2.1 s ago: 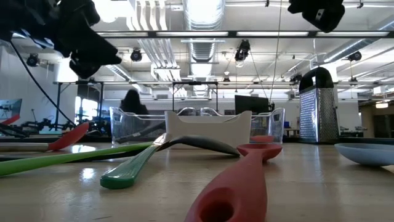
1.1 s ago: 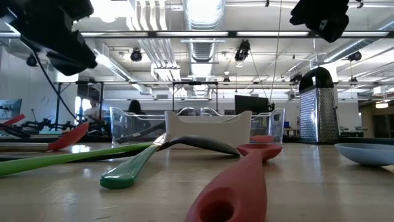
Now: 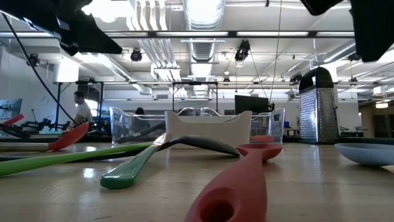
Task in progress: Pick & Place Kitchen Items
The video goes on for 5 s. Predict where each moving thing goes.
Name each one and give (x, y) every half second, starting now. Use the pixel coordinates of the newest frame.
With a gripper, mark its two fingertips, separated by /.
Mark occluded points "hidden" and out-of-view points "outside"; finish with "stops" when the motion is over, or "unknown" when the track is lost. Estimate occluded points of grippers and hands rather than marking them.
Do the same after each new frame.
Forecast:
gray silicone spoon: (369, 154) (369, 154) (369, 153) (368, 151) (357, 104) (313, 46) (271, 22) (240, 11) (215, 17) (191, 28) (168, 44)
robot's left gripper: (121, 49)/(121, 49) (127, 48)/(127, 47) (129, 58)/(129, 58) (129, 58)/(129, 58) (129, 58)/(129, 58) (139, 40)/(139, 39) (166, 16)/(165, 10) outside outside outside (168, 38)/(168, 37)
robot's right gripper: (367, 54)/(370, 59) outside (376, 116)/outside outside outside (282, 13)/(285, 16) outside outside outside outside outside

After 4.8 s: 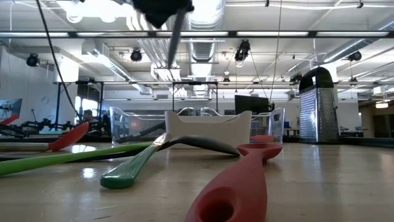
gray silicone spoon: (176, 34) (157, 59) (157, 90) (154, 108) (153, 117) (152, 126) stops
robot's left gripper: (191, 12)/(190, 9) (152, 66)/(153, 66) (153, 99)/(154, 99) (148, 115)/(149, 116) (147, 124)/(148, 124) (142, 116)/(147, 117) (147, 82)/(152, 75) (151, 82)/(156, 71) (142, 116)/(149, 111) (144, 137)/(151, 137) (147, 146)/(156, 149)
robot's right gripper: outside outside (243, 8)/(253, 14) (245, 13)/(254, 18) stops

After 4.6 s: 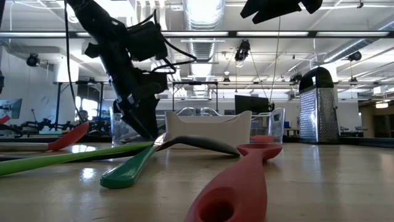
orange spatula with clear handle: hidden hidden hidden (123, 134) (135, 103) (153, 57) (158, 24) (171, 11) (167, 28) (151, 35) (159, 35)
robot's left gripper: (147, 137)/(155, 136) (146, 150)/(156, 153) (146, 154)/(151, 155) (148, 134)/(150, 134) (153, 102)/(154, 102) (170, 36)/(170, 35) outside outside (189, 15)/(188, 12) (173, 26)/(171, 23) (177, 29)/(176, 26)
robot's right gripper: (243, 16)/(254, 21) (243, 15)/(253, 21) (243, 15)/(253, 21) (244, 17)/(253, 23) (244, 18)/(253, 23) (233, 10)/(242, 16) outside outside outside/(216, 3) outside outside/(200, 6)

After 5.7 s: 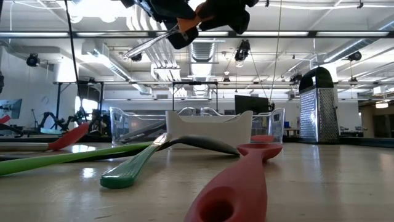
orange spatula with clear handle: (172, 31) (185, 42) (199, 53) (212, 64) (233, 82) (241, 105) (241, 120) (244, 133) (245, 138) stops
robot's left gripper: (194, 23)/(193, 20) (194, 27)/(192, 24) (197, 31)/(189, 15) (184, 28)/(179, 12) (177, 21)/(171, 6) (180, 4)/outside (181, 3)/outside (180, 2)/outside outside outside (157, 4)/outside
robot's right gripper: (201, 16)/(202, 26) (200, 25)/(201, 26) (206, 31)/(206, 31) (235, 56)/(235, 56) (255, 70)/(255, 70) (257, 102)/(257, 102) (252, 120)/(252, 120) (256, 126)/(257, 126) (248, 99)/(252, 100) (248, 34)/(247, 42) (262, 23)/(252, 34)

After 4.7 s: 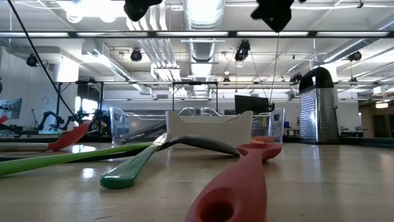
red silicone spoon: (241, 179) (241, 179) (241, 179) (241, 179) (242, 179) (259, 180) (309, 183) (314, 197) (314, 197) (312, 198) (311, 199)
robot's left gripper: (160, 1)/outside (151, 6)/outside (149, 8)/outside (146, 12)/outside (145, 12)/outside (145, 13)/outside (145, 13)/outside (145, 13)/outside (145, 13)/outside (144, 13)/outside (139, 18)/(133, 1)
robot's right gripper: (258, 6)/(253, 18) (257, 60)/(246, 67) (266, 119)/(248, 121) (271, 138)/(246, 137) (274, 164)/(249, 159) (332, 175)/(320, 174) (393, 96)/(393, 96) (322, 12)/(319, 17) outside/(309, 62) outside/(285, 205) outside

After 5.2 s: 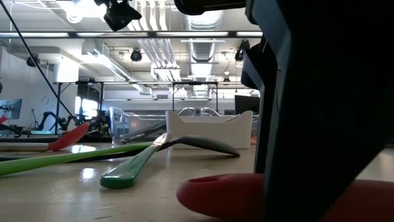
red silicone spoon: (311, 199) (342, 27) (289, 1) hidden (368, 2) (369, 2) (372, 1) (356, 2) (340, 3) (319, 9) (299, 14)
robot's left gripper: (139, 18)/(133, 0) (138, 21)/(131, 3) (143, 38)/(131, 15) (167, 32)/(155, 11) (153, 20)/outside (163, 23)/outside (211, 61)/(209, 34) (232, 43)/(231, 16) (214, 30)/(209, 6) (181, 61)/(176, 34) (173, 17)/outside
robot's right gripper: outside/(272, 221) (309, 39)/(300, 47) outside outside outside outside outside outside outside outside (226, 7)/(223, 11)

